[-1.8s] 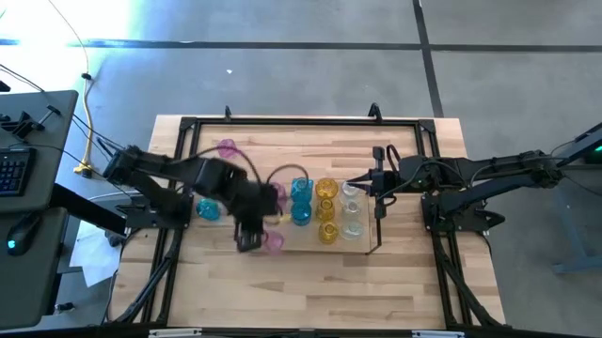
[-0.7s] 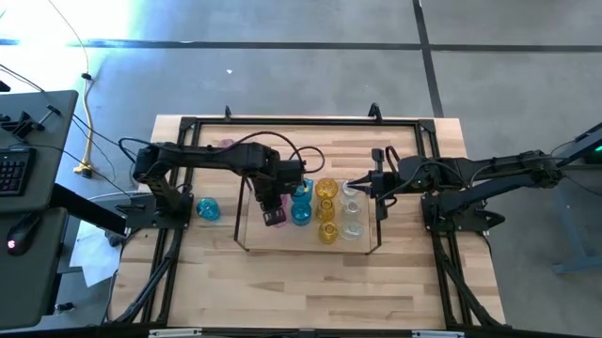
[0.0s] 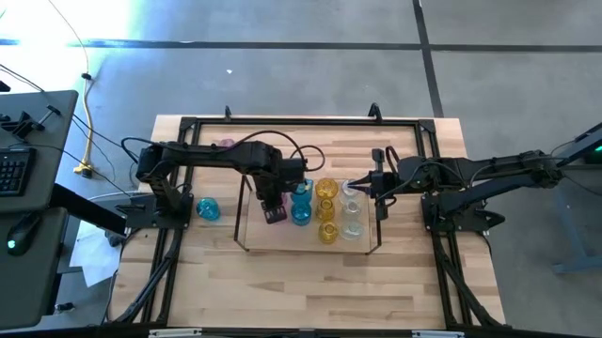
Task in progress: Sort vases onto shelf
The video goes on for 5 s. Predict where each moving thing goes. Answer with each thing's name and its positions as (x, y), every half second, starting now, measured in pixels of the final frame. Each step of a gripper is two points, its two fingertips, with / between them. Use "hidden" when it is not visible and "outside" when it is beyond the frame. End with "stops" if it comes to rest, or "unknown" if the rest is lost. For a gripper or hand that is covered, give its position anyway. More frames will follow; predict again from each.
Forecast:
robot's left gripper: (273, 206)/(273, 209) (269, 205)/(270, 210) (268, 203)/(269, 208) (275, 196)/(275, 200) (273, 206)/(273, 206) (265, 207)/(265, 207) (264, 208)/(264, 208) (263, 210)/(263, 210) (266, 209)/(266, 209) (254, 216)/(254, 216) (218, 222)/(218, 222)

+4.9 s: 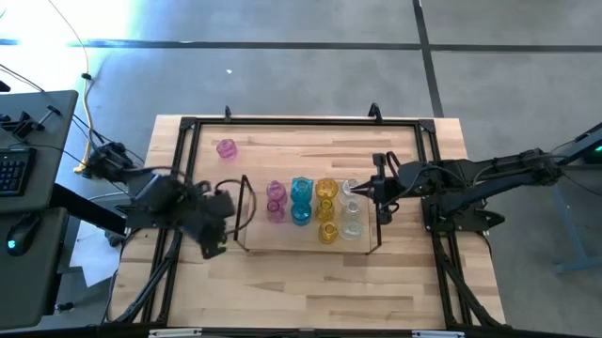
teal glass vase: hidden hidden hidden hidden hidden hidden (216, 204) (229, 185) (253, 187) (275, 199) hidden
robot's left gripper: (228, 222)/(228, 222) (205, 216)/(205, 217) (206, 207)/(209, 215) (206, 205)/(209, 214) (205, 210)/(206, 211) (201, 208)/(201, 209) (207, 203)/(208, 204) (217, 181)/(217, 182) (243, 183)/(243, 184) (274, 208)/(274, 209) (290, 225)/(290, 226)

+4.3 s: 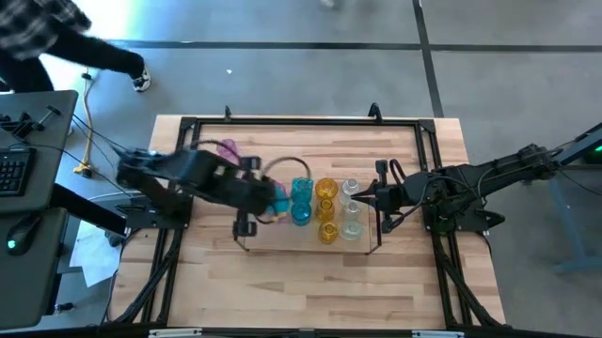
robot's left gripper: (266, 197)/(266, 198) (284, 219)/(284, 221) (294, 227)/(294, 228) (298, 229)/(298, 230) (299, 227)/(299, 232) (299, 229)/(297, 236) (297, 233)/(297, 235) (285, 229)/(285, 229) (294, 230)/(294, 230) (291, 228)/(291, 228) (294, 239)/(294, 239)

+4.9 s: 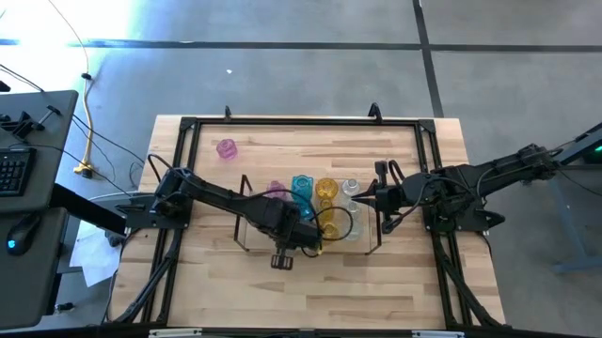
robot's left gripper: (293, 238)/(293, 238) (296, 236)/(296, 236) (297, 236)/(297, 236) (298, 236)/(298, 236) (298, 236)/(298, 236) (297, 220)/(297, 220) (266, 177)/(266, 177) (229, 143)/(229, 143) (223, 139)/(225, 142) (227, 142)/(229, 148) (224, 146)/(227, 151)

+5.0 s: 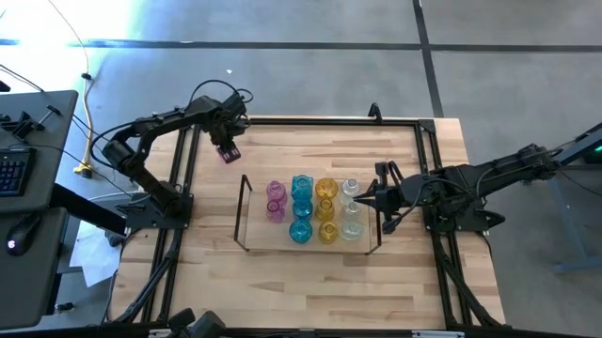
pink glass vase: (227, 151) (218, 150) (208, 148) (199, 146) (223, 156) (248, 175) (271, 221) hidden hidden hidden hidden
robot's left gripper: (224, 146)/(227, 151) (224, 148)/(224, 149) (218, 145)/(218, 146) (198, 147)/(199, 148) (202, 152)/(202, 153) (241, 174)/(241, 175) (262, 231)/(262, 232) (275, 237)/(275, 239) (270, 236)/(270, 237) (275, 238)/(275, 239) (277, 236)/(277, 237)

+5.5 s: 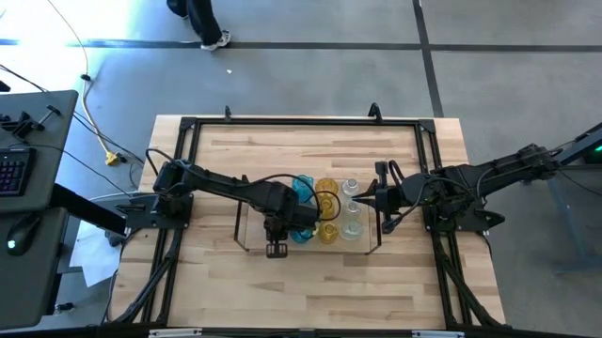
robot's left gripper: (277, 235)/(277, 236) (278, 235)/(278, 236) (275, 232)/(275, 237) (273, 224)/(272, 231) (277, 250)/(277, 250) (276, 241)/(276, 241) (277, 238)/(277, 238) (274, 235)/(274, 235) (278, 231)/(278, 231) (300, 207)/(300, 207) (306, 198)/(306, 198)
robot's right gripper: (352, 199)/(352, 199) (352, 199)/(352, 199) (352, 199)/(352, 199) (352, 199)/(352, 199) (352, 199)/(352, 199) (352, 199)/(352, 199) (353, 199)/(353, 199) (353, 199)/(353, 199) (354, 204)/(354, 204) (359, 200)/(359, 200) (368, 192)/(368, 192)

